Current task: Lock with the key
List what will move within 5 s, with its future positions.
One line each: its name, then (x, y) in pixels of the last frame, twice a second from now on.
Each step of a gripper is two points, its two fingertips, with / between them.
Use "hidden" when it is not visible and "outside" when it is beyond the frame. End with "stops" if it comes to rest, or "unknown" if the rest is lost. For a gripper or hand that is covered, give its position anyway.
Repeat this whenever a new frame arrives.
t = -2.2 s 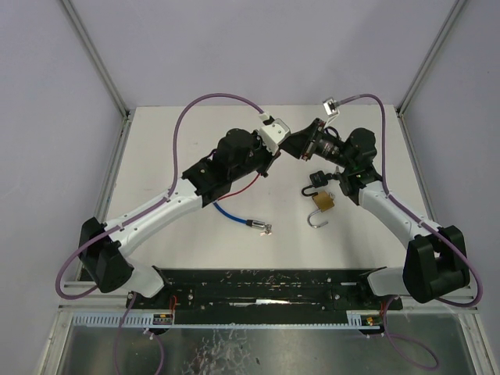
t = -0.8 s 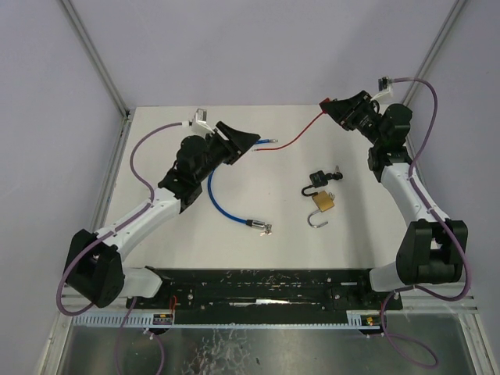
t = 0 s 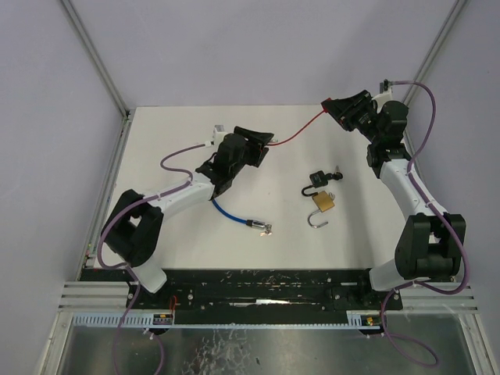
small silver key: hidden hidden hidden (320, 98) (314, 96) (307, 95) (301, 97) (298, 98) stops
robot's left gripper: (266, 146)/(270, 134) (267, 138)/(268, 134) (272, 128)/(272, 128) (290, 118)/(290, 118) (292, 129)/(293, 130) (299, 139)/(299, 139) (301, 139)/(301, 139) stops
robot's right gripper: (324, 102)/(326, 105) (324, 102)/(325, 105) (319, 106)/(321, 107) (310, 105)/(312, 105) (304, 101)/(305, 103) (300, 101)/(301, 102) (295, 103)/(296, 104) stops

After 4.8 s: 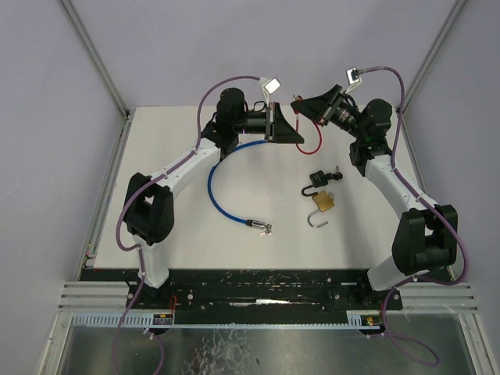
red cable padlock: (306, 127) (307, 125) (309, 122) (312, 117) (312, 116) (308, 121) (299, 131) (286, 131) (277, 130) (279, 145) (281, 156)
small silver key: (297, 98) (298, 96) (300, 93) (304, 87) (304, 86) (301, 92) (295, 104) (281, 106) (272, 109) (283, 126) (290, 140)
robot's left gripper: (302, 137)/(302, 137) (304, 133)/(304, 133) (305, 127)/(305, 127) (308, 121)/(308, 121) (309, 117)/(309, 117) (305, 117)/(305, 117) (293, 133)/(293, 133) (285, 137)/(285, 137) (274, 133)/(275, 133) (271, 151)/(271, 151) (276, 160)/(277, 160)
robot's right gripper: (292, 103)/(293, 104) (292, 102)/(293, 103) (295, 99)/(296, 100) (297, 94)/(299, 94) (297, 94)/(298, 94) (297, 95)/(298, 94) (288, 116)/(289, 113) (285, 126)/(286, 122) (286, 139)/(289, 126) (301, 128)/(308, 115) (292, 141)/(297, 136)

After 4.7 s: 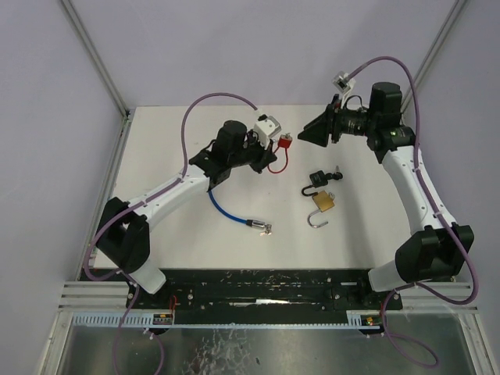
red cable padlock: (280, 152) (281, 159) (281, 159) (281, 159) (281, 164) (280, 168) (279, 170) stops
small silver key: (288, 135) (291, 144) (291, 144) (292, 144) (292, 150) (293, 155) (293, 157) stops
robot's left gripper: (275, 156)/(275, 156) (275, 162)/(276, 162) (275, 162)/(275, 162) (276, 162)/(276, 163) (276, 166)/(276, 166) (276, 172)/(276, 172) (275, 174)/(275, 174) stops
robot's right gripper: (298, 136)/(304, 128) (292, 140)/(295, 138) (292, 142)/(294, 141) (291, 144)/(294, 143) (292, 147)/(292, 147) (294, 157)/(295, 156) (300, 157)/(301, 137) (292, 161)/(291, 150) (292, 161)/(292, 156) stops

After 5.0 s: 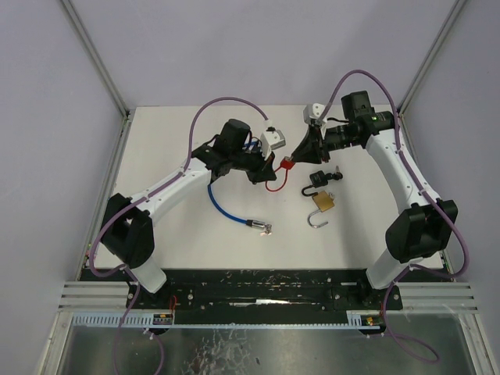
red cable padlock: (281, 173) (281, 175) (283, 180) (278, 185) (275, 185) (271, 186) (269, 187) (269, 188) (270, 188) (270, 190) (271, 192)
small silver key: (292, 159) (292, 161) (293, 166) (289, 170) (286, 171) (286, 176) (286, 179) (286, 179) (285, 180) (290, 175) (295, 171)
robot's left gripper: (276, 176)/(276, 177) (276, 178)/(276, 178) (278, 182)/(278, 183) (271, 194)/(271, 194) (269, 189)/(269, 189) (261, 191)/(261, 192) (263, 189)/(263, 190) (262, 191)/(262, 192) (261, 193)/(261, 193) (264, 192)/(264, 193) (268, 196)/(268, 197)
robot's right gripper: (292, 160)/(292, 156) (293, 161)/(293, 160) (294, 166)/(294, 165) (291, 158)/(291, 158) (296, 175)/(294, 157) (295, 182)/(292, 169) (288, 186)/(285, 178) (284, 183)/(284, 182) (286, 178)/(286, 178) (286, 178)/(286, 178) (293, 178)/(293, 178)

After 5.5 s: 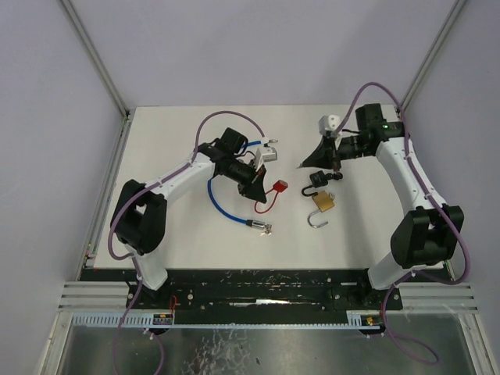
red cable padlock: (272, 195) (268, 176) (284, 155) (304, 147) (315, 150) stops
small silver key: (299, 166) (300, 163) (315, 153) (328, 145) (325, 146) stops
robot's left gripper: (266, 200)/(266, 200) (263, 182)/(263, 182) (290, 146)/(290, 146) (302, 147)/(302, 146) (295, 144)/(301, 138) (264, 108)/(278, 107) (207, 152)/(229, 150) (205, 194)/(223, 184) (203, 195)/(223, 188) (204, 200)/(217, 197) (207, 199)/(215, 198)
robot's right gripper: (302, 165)/(302, 165) (304, 160)/(304, 160) (329, 145)/(329, 145) (332, 142)/(332, 142) (325, 142)/(326, 142) (325, 140)/(332, 140) (337, 170)/(345, 165) (343, 184)/(350, 180) (339, 186)/(346, 182) (334, 186)/(340, 182) (333, 186)/(339, 182)

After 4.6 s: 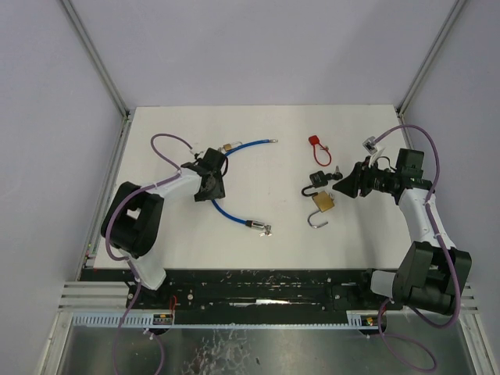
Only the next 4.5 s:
blue cable lock: (234, 187) (234, 187) (235, 187) (236, 184) (237, 181) stops
robot's left gripper: (205, 199)/(217, 196) (207, 200)/(215, 198) (213, 199)/(214, 199) (214, 191)/(215, 191) (219, 171)/(220, 170) (224, 157)/(226, 157) (226, 156)/(226, 156) (216, 166)/(222, 165) (206, 191)/(221, 183) (205, 197)/(218, 193)
robot's right gripper: (333, 186)/(340, 182) (333, 186)/(339, 182) (332, 186)/(338, 182) (330, 187)/(336, 182) (329, 187)/(335, 183) (326, 188)/(331, 184) (311, 166)/(315, 159) (302, 176)/(306, 169) (303, 186)/(307, 179) (303, 186)/(307, 179)

